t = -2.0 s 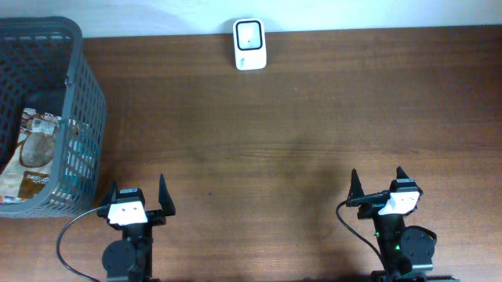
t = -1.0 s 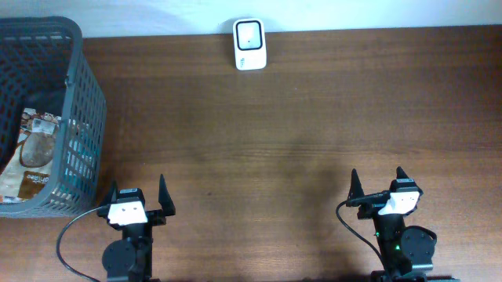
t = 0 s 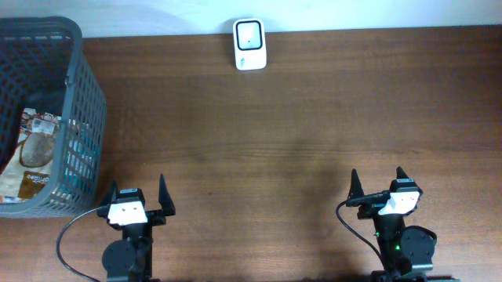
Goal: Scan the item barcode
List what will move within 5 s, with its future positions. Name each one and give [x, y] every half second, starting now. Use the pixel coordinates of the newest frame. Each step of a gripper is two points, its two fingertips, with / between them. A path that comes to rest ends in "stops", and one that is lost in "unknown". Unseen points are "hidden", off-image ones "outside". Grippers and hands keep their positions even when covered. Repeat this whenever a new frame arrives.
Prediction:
beige and brown food pouch: [30, 155] [30, 155] [30, 155] [30, 155] [30, 155] [30, 155] [30, 155] [30, 155] [50, 130] [83, 89] [129, 68]
robot's left gripper: [117, 182]/[160, 177] [117, 182]/[160, 177] [155, 167]/[194, 185] [142, 158]/[192, 192] [54, 102]/[111, 90] outside outside/[32, 111] [21, 159]/[55, 146] [47, 149]/[47, 149] outside [145, 60]/[145, 60]

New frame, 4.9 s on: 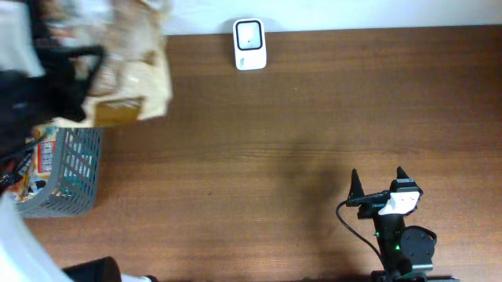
beige and brown food pouch: [110, 56] [204, 117] [267, 144] [280, 152] stops
yellow snack bag: [45, 158] [45, 158] [45, 158] [45, 158] [45, 158] [45, 158] [45, 158] [45, 158] [15, 108] [123, 81] [219, 112]
robot's left gripper: [111, 52]/[111, 52] [210, 107]/[210, 107] [262, 140]/[275, 135] [210, 101]/[235, 95] outside/[6, 63] [3, 144]/[37, 123] [31, 158]/[61, 143] [49, 153]/[49, 153] [24, 104]/[24, 104] [100, 55]/[100, 55] [236, 102]/[236, 102]

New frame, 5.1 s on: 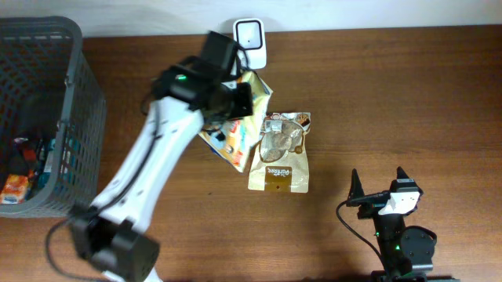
beige and brown food pouch: [280, 152] [282, 152] [290, 154] [302, 158] [304, 159] [311, 160] stops
yellow snack bag: [235, 121] [240, 137] [247, 146] [256, 148] [257, 149] [264, 149] stops
robot's left gripper: [243, 110]/[243, 110] [244, 129]/[244, 129] [257, 140]/[260, 139] [258, 111]/[259, 111] [259, 143]/[259, 143] [264, 130]/[264, 130] [264, 144]/[264, 144] [260, 128]/[260, 128] [265, 142]/[265, 142] [264, 158]/[264, 158] [261, 115]/[261, 115]

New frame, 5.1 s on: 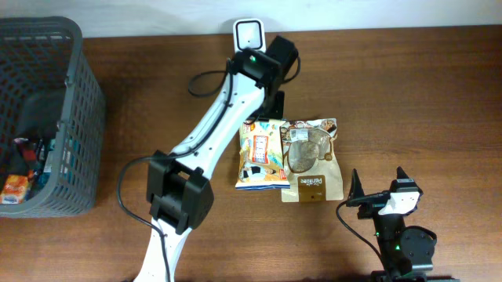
robot's left gripper: [261, 118]/[261, 118] [255, 130]/[255, 130] [255, 127]/[255, 127] [265, 173]/[265, 173] [275, 148]/[275, 148] [261, 147]/[261, 147] [260, 133]/[260, 133] [262, 165]/[262, 165] [273, 155]/[273, 155] [196, 106]/[244, 105] [27, 71]/[84, 52]

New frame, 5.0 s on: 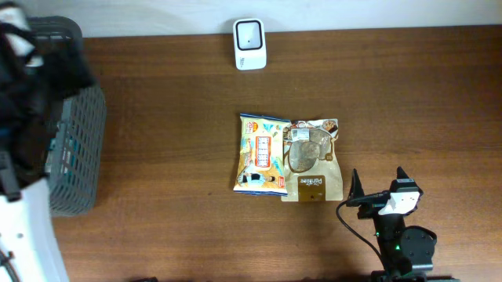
teal mouthwash bottle: [60, 161] [60, 161] [60, 161] [59, 160] [55, 159] [50, 149] [46, 135] [39, 95] [33, 49] [202, 61] [291, 120]
robot's left gripper: [11, 72]/[70, 51] outside/[14, 80] [24, 134]/[62, 118] [40, 149]/[75, 137] [48, 169]/[81, 161] [57, 169]/[80, 162] [49, 153]/[72, 144] [17, 105]/[41, 94] [30, 47]/[58, 44] [204, 70]/[226, 78] [284, 126]/[303, 132]

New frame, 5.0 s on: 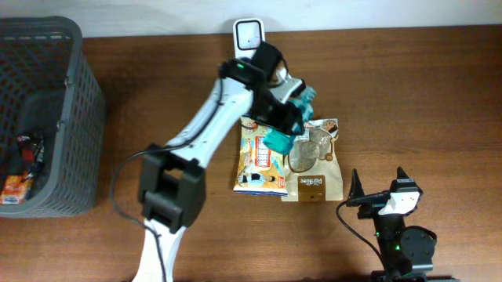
beige and brown food pouch: [311, 160] [311, 160] [313, 164] [315, 167] [316, 170] [316, 172] stops
teal mouthwash bottle: [291, 120] [300, 133] [314, 118] [327, 103] stops
robot's left gripper: [284, 126]/[303, 132] [293, 132]/[316, 134] [309, 103]/[331, 103] [318, 108]/[339, 105] [313, 102]/[345, 102] [262, 87]/[302, 89] [182, 119]/[228, 118] [46, 149]/[94, 117] outside outside/[8, 105] outside/[31, 125]

